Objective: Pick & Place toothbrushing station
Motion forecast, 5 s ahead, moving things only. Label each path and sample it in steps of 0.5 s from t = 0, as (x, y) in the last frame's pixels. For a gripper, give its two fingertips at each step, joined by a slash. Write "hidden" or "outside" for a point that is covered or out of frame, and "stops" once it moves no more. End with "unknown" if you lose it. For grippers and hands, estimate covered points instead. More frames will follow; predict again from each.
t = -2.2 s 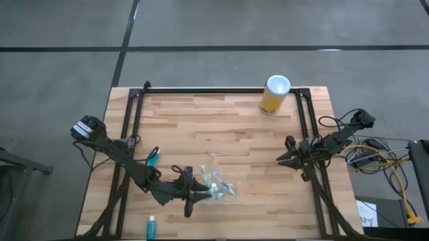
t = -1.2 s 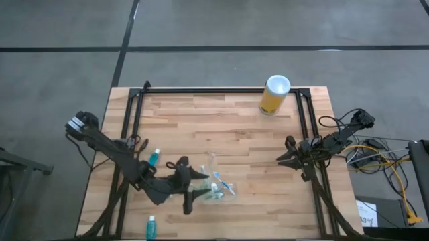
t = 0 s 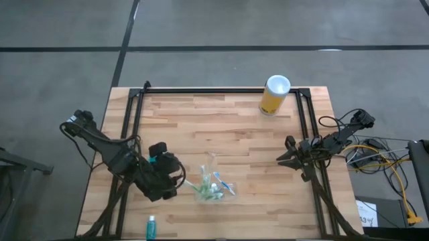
clear plastic holder: (216, 192) (216, 192) (216, 192) (216, 192) (216, 192) (216, 192) (216, 192) (216, 190) (216, 184) (217, 179) (219, 175)
green toothbrush: (194, 188) (194, 188) (194, 188) (194, 188) (194, 188) (194, 188) (194, 188) (196, 184) (199, 173) (203, 163) (206, 158)
wrapped green toothbrush: (204, 180) (204, 180) (204, 180) (204, 180) (204, 180) (204, 180) (204, 180) (206, 177) (209, 170) (213, 163) (216, 159)
blue and white toothbrush: (225, 183) (225, 183) (225, 183) (225, 183) (225, 183) (225, 183) (225, 183) (225, 182) (226, 180) (228, 177) (229, 175)
small blue mouthwash bottle: (215, 191) (215, 191) (215, 191) (215, 191) (215, 191) (215, 191) (215, 191) (215, 189) (216, 183) (216, 178) (218, 175)
robot's left gripper: (181, 163)/(184, 175) (172, 176)/(178, 185) (172, 196)/(180, 199) (179, 203)/(186, 207) (189, 210)/(196, 212) (196, 209)/(202, 209) (194, 205)/(200, 205) (193, 200)/(200, 200) (192, 190)/(199, 191) (191, 176)/(199, 177) (187, 165)/(195, 166)

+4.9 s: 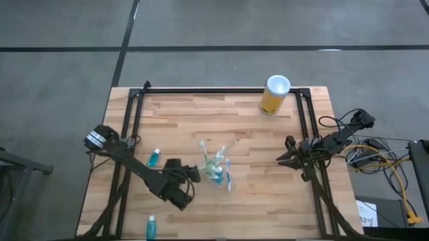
clear plastic holder: (219, 175) (219, 175) (219, 175) (219, 174) (219, 169) (221, 165) stops
green toothbrush: (206, 158) (206, 158) (206, 158) (207, 156) (210, 149) (214, 144) stops
wrapped green toothbrush: (216, 159) (216, 159) (216, 159) (216, 158) (219, 152) (222, 148) stops
blue and white toothbrush: (229, 175) (229, 175) (229, 175) (229, 174) (230, 169) stops
small blue mouthwash bottle: (218, 175) (218, 175) (218, 175) (218, 174) (219, 168) (220, 164) stops
robot's left gripper: (188, 166)/(196, 167) (199, 173)/(205, 174) (206, 185)/(212, 188) (205, 180)/(212, 182) (201, 169)/(209, 170) (195, 151)/(203, 152) (189, 137)/(197, 143) (182, 132)/(190, 141) stops

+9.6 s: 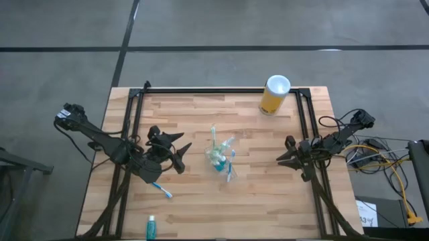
robot's left gripper: (184, 133)/(191, 142) (184, 133)/(191, 142) (184, 133)/(191, 142) (184, 133)/(191, 142) (184, 133)/(191, 142) (192, 148)/(197, 159) (196, 169)/(201, 178) (167, 184)/(168, 195) (165, 193)/(164, 204) (166, 203)/(163, 214) (171, 197)/(168, 208)

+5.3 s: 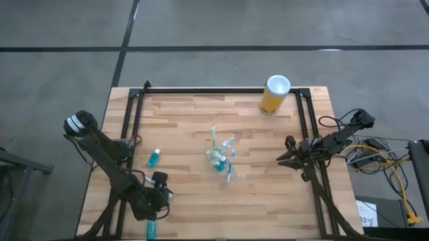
blue and white toothbrush: (156, 186) (156, 186) (156, 186) (158, 187) (165, 192) (178, 189) (196, 181) (214, 173) (227, 171) stops
robot's left gripper: (171, 194)/(168, 205) (171, 191)/(169, 202) (170, 193)/(168, 203) (168, 195)/(168, 199) (174, 198)/(174, 199) (191, 194)/(191, 195) (210, 177)/(210, 178) (228, 170)/(228, 172) (239, 166)/(239, 167) (242, 162)/(242, 163) (240, 167)/(240, 169)

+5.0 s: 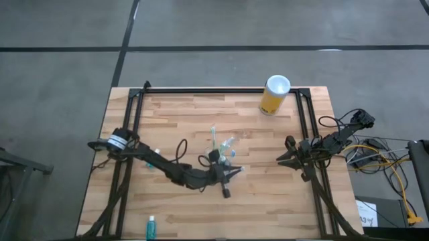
wrapped green toothbrush: (222, 148) (222, 148) (218, 153) stops
blue and white toothbrush: (231, 166) (231, 166) (223, 171) (220, 173) stops
small blue mouthwash bottle: (220, 164) (220, 164) (214, 167) stops
blue and white toothbrush: (228, 171) (225, 175) (218, 177) (218, 181) (220, 184) stops
robot's left gripper: (240, 167)/(240, 169) (235, 174)/(236, 175) (229, 176)/(229, 179) (218, 178)/(219, 182) (213, 175)/(215, 183) (196, 169)/(198, 177) (192, 170)/(193, 179) (172, 168)/(175, 176) (149, 150)/(155, 154) (148, 153)/(154, 157) (153, 148)/(159, 151)

